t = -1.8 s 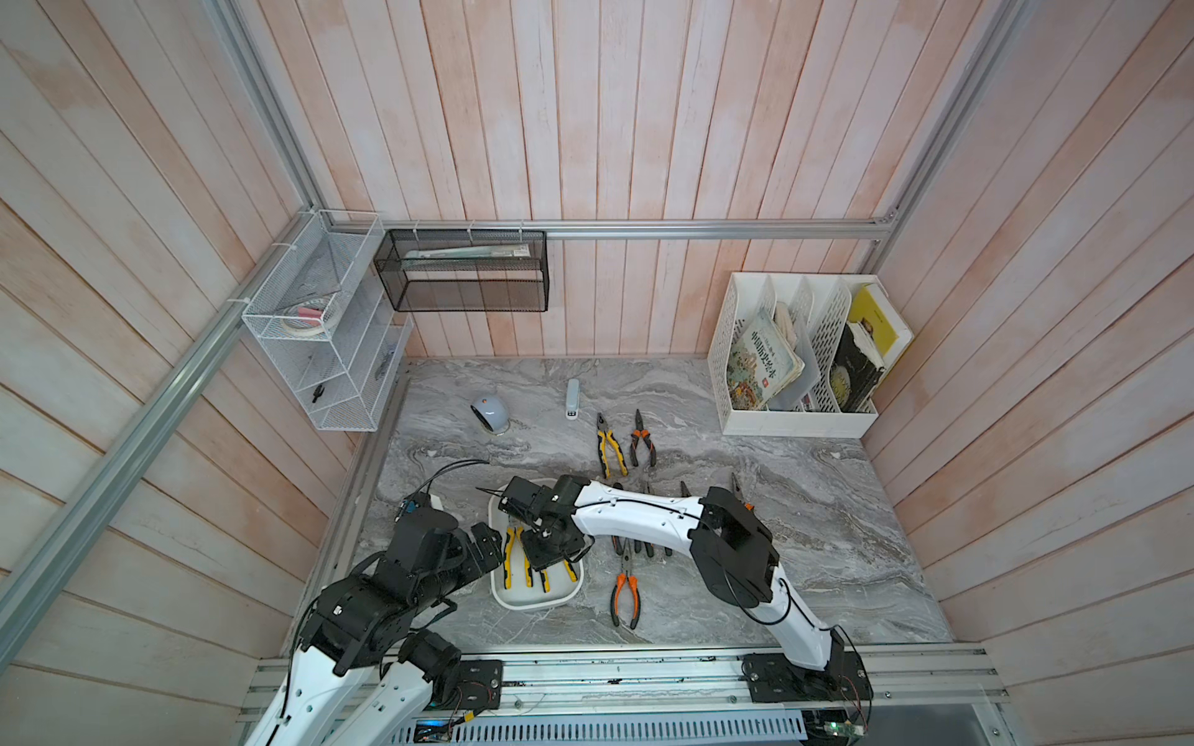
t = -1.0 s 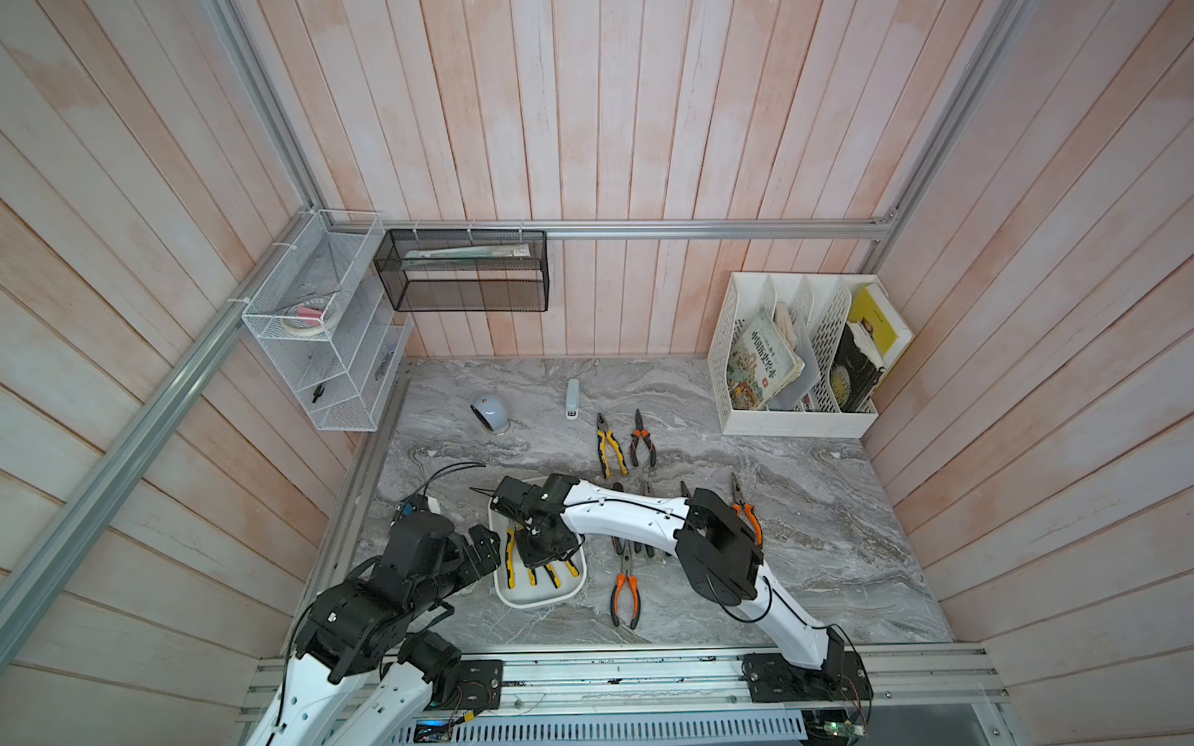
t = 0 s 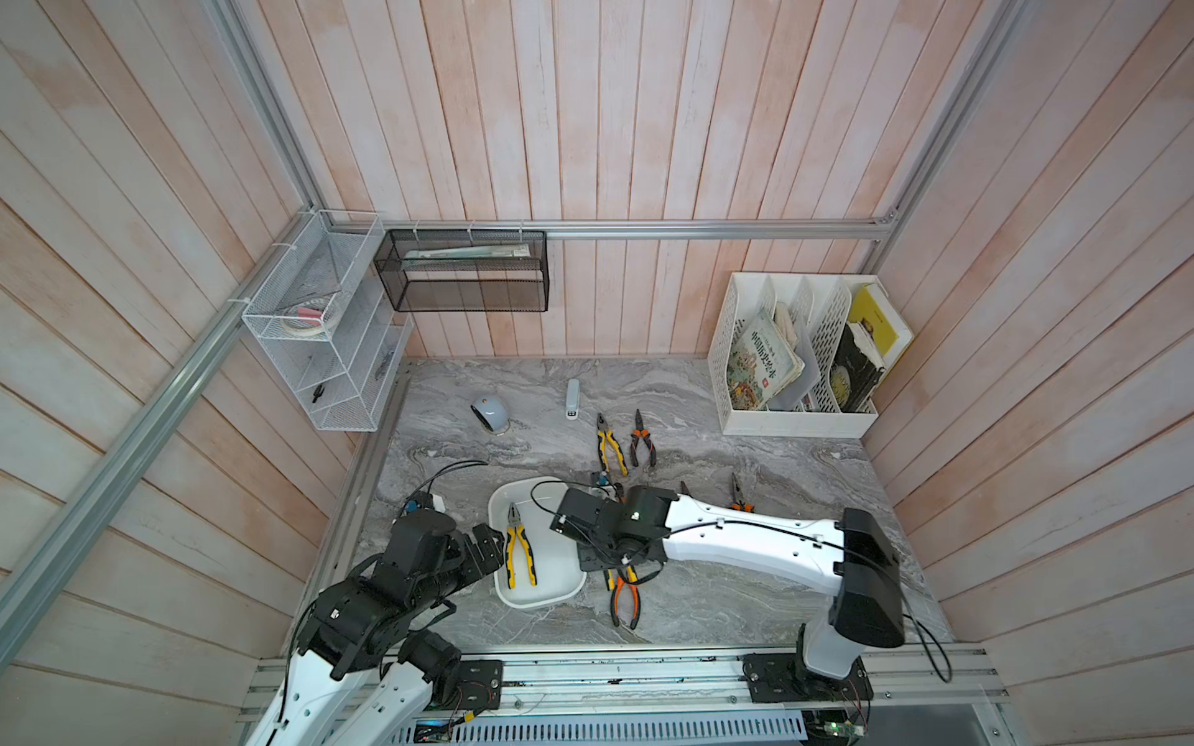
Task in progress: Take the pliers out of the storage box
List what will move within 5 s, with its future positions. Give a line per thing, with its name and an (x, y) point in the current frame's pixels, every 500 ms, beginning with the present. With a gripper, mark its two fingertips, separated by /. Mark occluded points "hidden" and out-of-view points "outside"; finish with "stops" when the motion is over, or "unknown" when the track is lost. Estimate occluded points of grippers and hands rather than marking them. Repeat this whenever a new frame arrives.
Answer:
yellow-black combination pliers: (619, 559) (668, 608) (668, 604) (668, 608) (668, 608) (668, 608) (668, 608) (668, 603) (668, 598) (628, 565) (625, 573)
orange-gray combination pliers: (653, 518) (653, 518) (653, 518) (653, 518) (653, 518) (653, 518) (653, 518) (653, 518) (653, 518) (632, 527) (627, 530)
robot's right gripper: (597, 550)/(603, 549) (649, 598)/(655, 598) (649, 597)/(655, 597) (651, 600)/(657, 601) (638, 582)/(665, 585) (653, 596)/(691, 600) (653, 602)/(680, 603) (653, 600)/(679, 602) (652, 595)/(678, 596) (616, 540)/(641, 541) (618, 547)/(642, 548)

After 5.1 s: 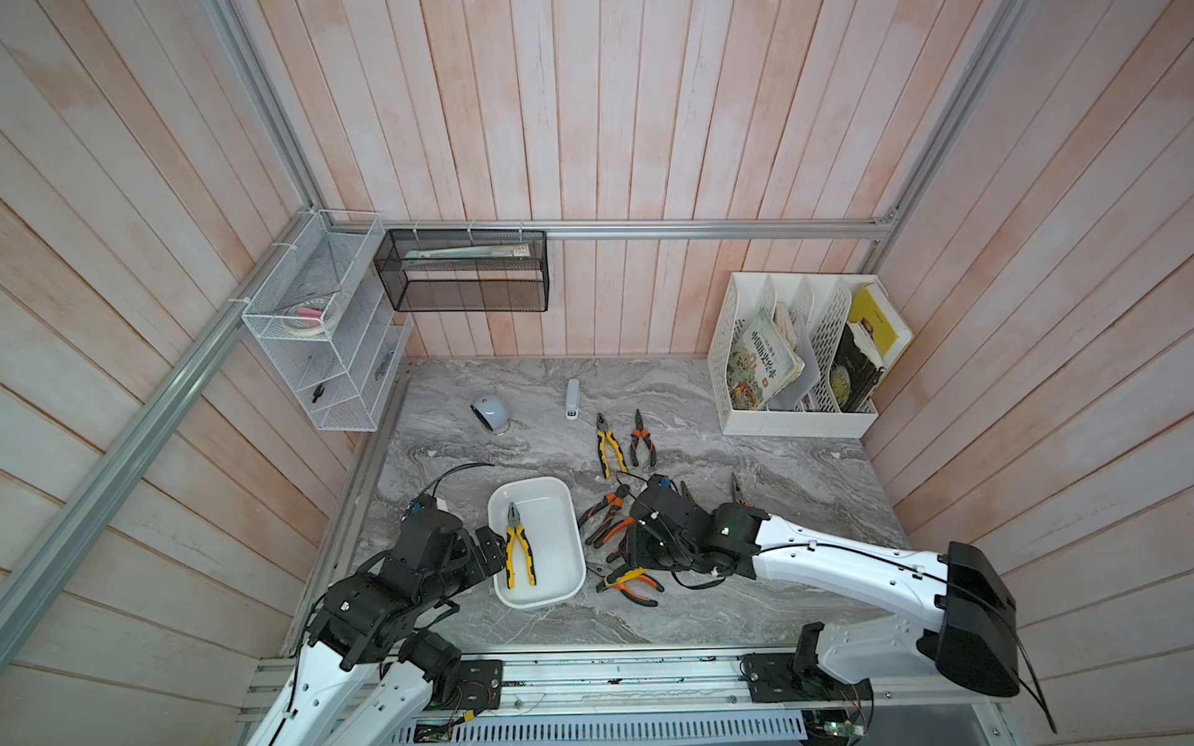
yellow-black combination pliers: (627, 576) (663, 526) (695, 451) (698, 425) (695, 420) (696, 435) (686, 465) (674, 472) (674, 470) (678, 459) (687, 444)
robot's right gripper: (621, 548)/(644, 550) (656, 509)/(678, 516) (707, 406)/(728, 413) (692, 390)/(713, 391) (686, 375)/(706, 375) (696, 398)/(715, 400) (677, 442)/(690, 442) (677, 452)/(685, 452) (678, 475)/(690, 474) (685, 464)/(690, 463) (688, 445)/(701, 445)

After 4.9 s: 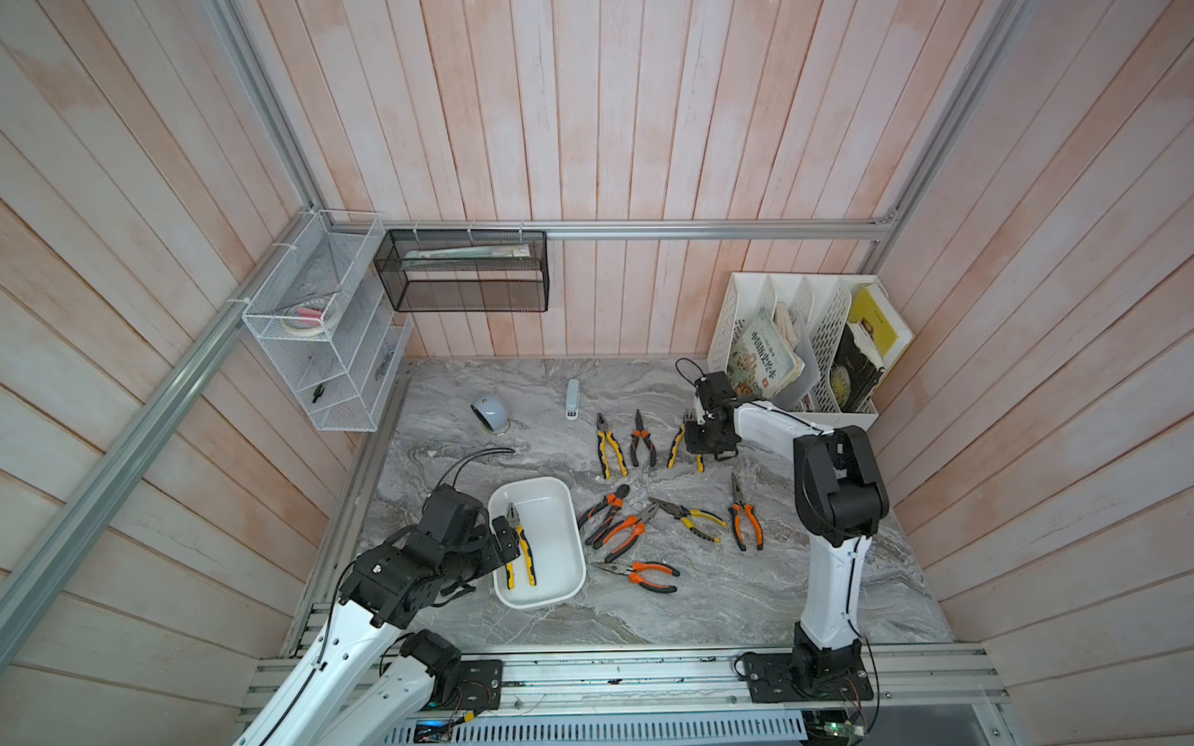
robot's left gripper: (471, 561)/(517, 537) (470, 561)/(517, 537) (470, 561)/(516, 536) (470, 561)/(516, 536) (470, 561)/(516, 536) (470, 561)/(516, 536) (470, 562)/(516, 537) (470, 563)/(516, 539) (470, 563)/(516, 539) (470, 563)/(515, 538) (449, 553)/(493, 525)
robot's right gripper: (692, 447)/(699, 447) (682, 442)/(704, 441) (685, 514)/(707, 513) (692, 525)/(703, 526) (698, 513)/(718, 517) (689, 516)/(718, 524) (686, 493)/(713, 502) (689, 499)/(709, 505) (690, 485)/(704, 488) (667, 467)/(686, 470) (546, 493)/(566, 491)

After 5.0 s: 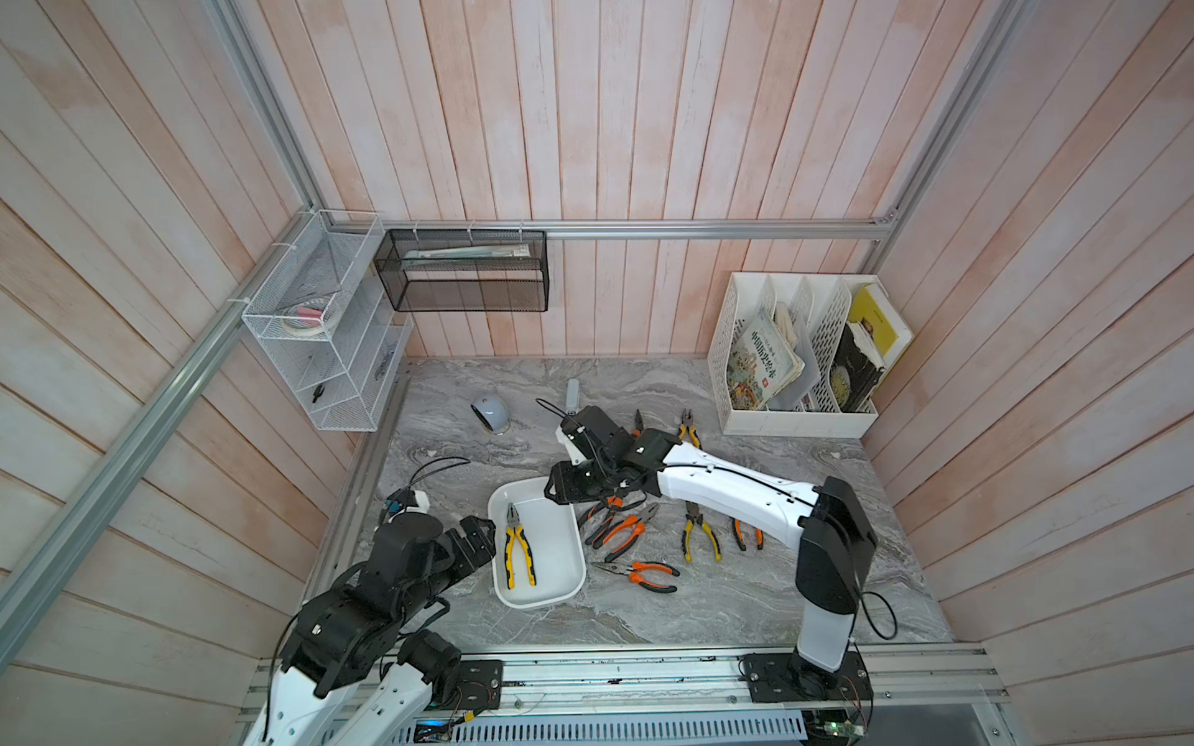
yellow-black long-nose pliers: (519, 546) (519, 546) (519, 546) (520, 541) (545, 525) (638, 486) (763, 461) (809, 485) (798, 508) (790, 512) (785, 515)
robot's left gripper: (449, 553)/(493, 525) (412, 552)/(452, 520) (410, 553)/(450, 520) (422, 555)/(463, 523) (435, 556)/(478, 525) (461, 548)/(506, 523) (498, 524)/(543, 510) (514, 508)/(555, 496) (514, 508)/(554, 496) (506, 517)/(547, 504) (502, 521)/(544, 507)
robot's right gripper: (546, 493)/(566, 491) (515, 527)/(536, 522) (520, 551)/(539, 545) (525, 547)/(531, 546) (535, 523)/(541, 522) (609, 486)/(615, 485) (773, 463)/(780, 461) (825, 485)/(832, 483) (799, 521)/(804, 519) (790, 504)/(808, 498) (765, 423)/(771, 424)

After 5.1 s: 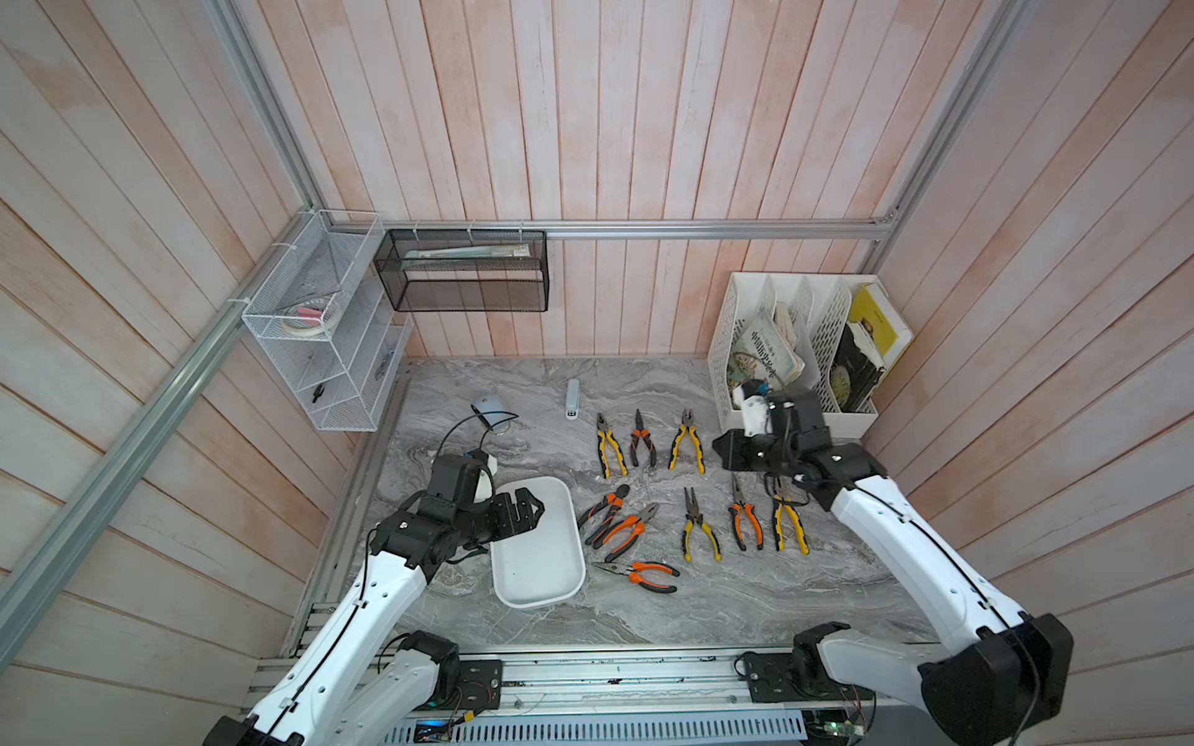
orange long-nose pliers: (638, 574) (638, 574) (638, 576) (625, 597) stops
robot's right gripper: (715, 444)/(720, 444) (654, 538)/(654, 538) (655, 561)/(655, 561) (632, 583)/(632, 583) (623, 542)/(635, 544) (611, 507)/(611, 508) (611, 520)/(611, 521) (620, 536)/(620, 536) (651, 541)/(652, 541) (641, 519)/(641, 519) (620, 513)/(621, 513)

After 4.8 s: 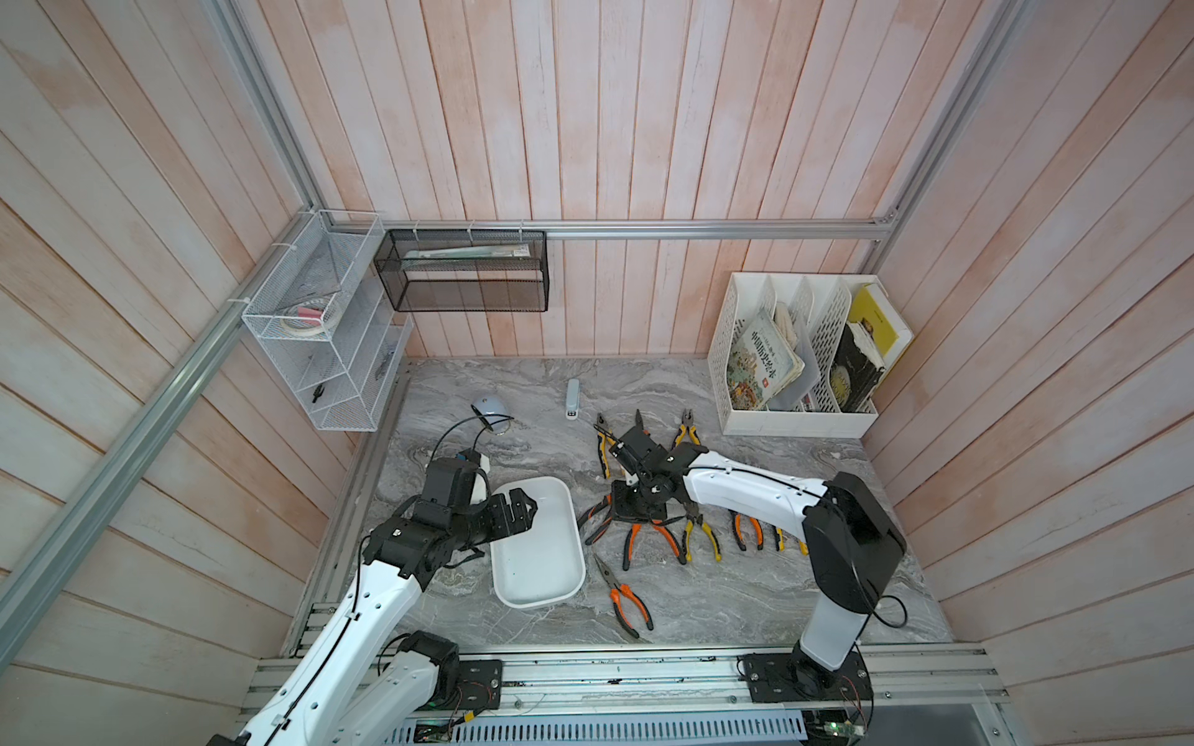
robot's right gripper: (619, 516)/(619, 516) (631, 508)/(631, 508) (638, 501)/(639, 501) (629, 493)/(663, 496) (626, 506)/(657, 506) (635, 511)/(656, 511) (636, 514)/(657, 514) (643, 512)/(652, 511) (650, 510)/(662, 509) (628, 475)/(653, 478) (594, 485)/(634, 500)

